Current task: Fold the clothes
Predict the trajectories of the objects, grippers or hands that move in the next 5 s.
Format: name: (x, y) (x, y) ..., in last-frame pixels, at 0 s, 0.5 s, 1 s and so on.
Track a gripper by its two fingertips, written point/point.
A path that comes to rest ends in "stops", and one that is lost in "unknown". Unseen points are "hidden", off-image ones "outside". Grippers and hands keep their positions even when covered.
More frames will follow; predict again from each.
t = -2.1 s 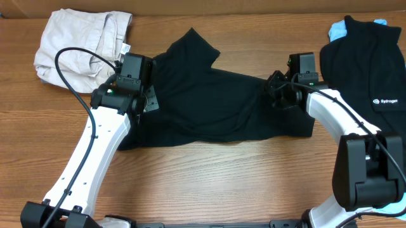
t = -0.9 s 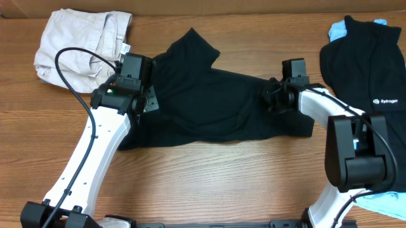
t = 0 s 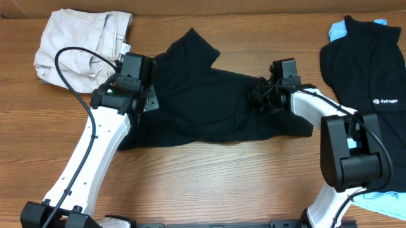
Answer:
black t-shirt: (204, 104) (205, 105) (205, 104) (207, 98) (201, 89) (178, 110) (193, 180) (217, 121) (221, 101) (217, 104) (218, 100)
robot's left gripper: (138, 99)/(138, 99) (138, 99)/(138, 99) (138, 99)/(138, 98) (126, 70)/(126, 70) (93, 41)/(93, 41) outside outside (112, 9)/(113, 9) (137, 16)/(138, 16) (141, 47)/(141, 47) (137, 49)/(137, 49)
robot's right gripper: (248, 92)/(255, 97) (248, 95)/(254, 99) (257, 100)/(258, 100) (298, 84)/(298, 85) (365, 73)/(365, 73) outside outside (366, 56)/(366, 56) (323, 50)/(323, 50) (323, 66)/(323, 66) (321, 66)/(321, 66)

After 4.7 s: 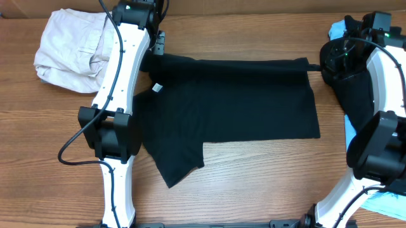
black t-shirt: (217, 106) (219, 95) (205, 129) (193, 160) (193, 173) (202, 154) (235, 79) (233, 16) (223, 35) (220, 55) (233, 83)
robot's left gripper: (143, 51)/(143, 51) (124, 27)/(124, 27) (25, 42)/(25, 42) outside outside outside outside outside (121, 20)/(121, 20) (140, 52)/(140, 52) (130, 112)/(130, 112)
robot's right gripper: (322, 69)/(322, 69) (340, 49)/(340, 49) outside outside outside outside outside outside (332, 27)/(332, 28) (345, 59)/(345, 59) (357, 124)/(357, 124)

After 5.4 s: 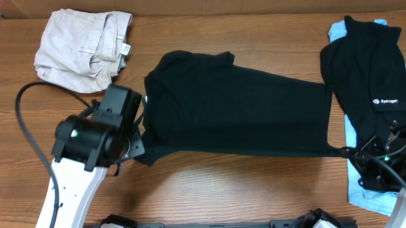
robot's left gripper: (122, 148)/(122, 148) (128, 144)/(128, 144) (149, 112)/(149, 112) (149, 114)/(150, 114) (133, 129)/(134, 129) (141, 108)/(141, 108) (151, 100)/(152, 100) (154, 95)/(154, 95) (154, 96)/(154, 96) (154, 96)/(154, 96) (150, 104)/(160, 103)
robot's right gripper: (349, 154)/(349, 154) (348, 159)/(348, 159) (348, 141)/(348, 141) (329, 130)/(329, 130) (321, 146)/(322, 146) (318, 148)/(318, 148) (324, 141)/(324, 141) (329, 141)/(329, 141) (342, 134)/(342, 134) (336, 139)/(336, 139) (324, 140)/(330, 148)

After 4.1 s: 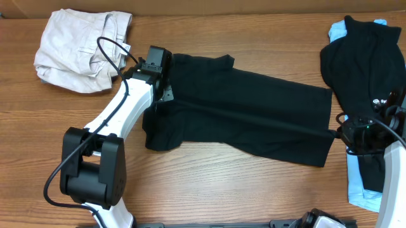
black t-shirt: (230, 110) (230, 110) (230, 110) (230, 110) (230, 110) (230, 110) (227, 110) (222, 113) (217, 115) (215, 116) (214, 118)
robot's left gripper: (154, 96)/(154, 96) (154, 96)/(154, 96) (144, 103)/(166, 100) (121, 76)/(155, 74) (113, 116)/(150, 112) (137, 154)/(167, 150) (145, 149)/(160, 145) (137, 144)/(138, 144) (131, 152)/(131, 152) (131, 155)/(131, 155) (127, 156)/(127, 156)
robot's right gripper: (342, 136)/(342, 136) (332, 142)/(332, 142) (322, 133)/(335, 150) (331, 111)/(349, 133) (321, 132)/(343, 154) (316, 135)/(336, 157) (316, 135)/(333, 153) (312, 143)/(326, 159) (293, 157)/(304, 167) (288, 162)/(288, 162) (287, 149)/(287, 149)

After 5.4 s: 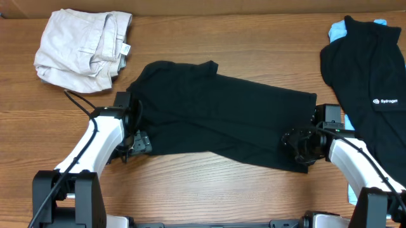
black t-shirt: (214, 118) (214, 118) (214, 119) (213, 120) (211, 122) (209, 125) stops
robot's left gripper: (110, 160)/(140, 151) (124, 101)/(155, 97) (151, 109)/(178, 110) (144, 118)/(172, 119) (137, 130)/(166, 131) (149, 57)/(179, 60) (167, 56)/(192, 62) (178, 64)/(200, 72) (180, 53)/(203, 61) (186, 67)/(203, 74) (194, 74)/(194, 74)
robot's right gripper: (282, 139)/(296, 153) (281, 131)/(298, 147) (283, 113)/(302, 126) (279, 128)/(299, 141) (280, 139)/(301, 152) (292, 85)/(316, 98) (293, 82)/(317, 93) (293, 82)/(317, 93) (293, 81)/(317, 92) stops

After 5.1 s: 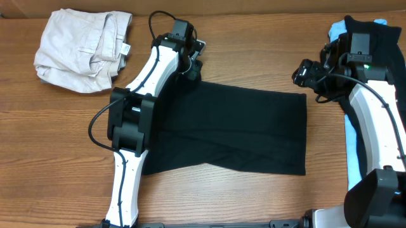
black t-shirt: (208, 125) (200, 108) (200, 110) (199, 112) (196, 116) (193, 120) stops
robot's left gripper: (192, 73)/(192, 73) (183, 49)/(183, 49) (188, 57)/(188, 57) (177, 61)/(177, 61) (168, 69)/(168, 69) (166, 86)/(166, 86) (157, 108)/(170, 110) (161, 82)/(185, 86) (168, 77)/(195, 84) (170, 85)/(193, 92) (174, 90)/(179, 92)
robot's right gripper: (293, 76)/(317, 87) (287, 75)/(307, 84) (283, 74)/(297, 80) (287, 77)/(287, 77) (293, 85)/(293, 85) (293, 112)/(294, 112) (289, 121)/(294, 123) (286, 117)/(297, 122) (280, 114)/(302, 124) stops

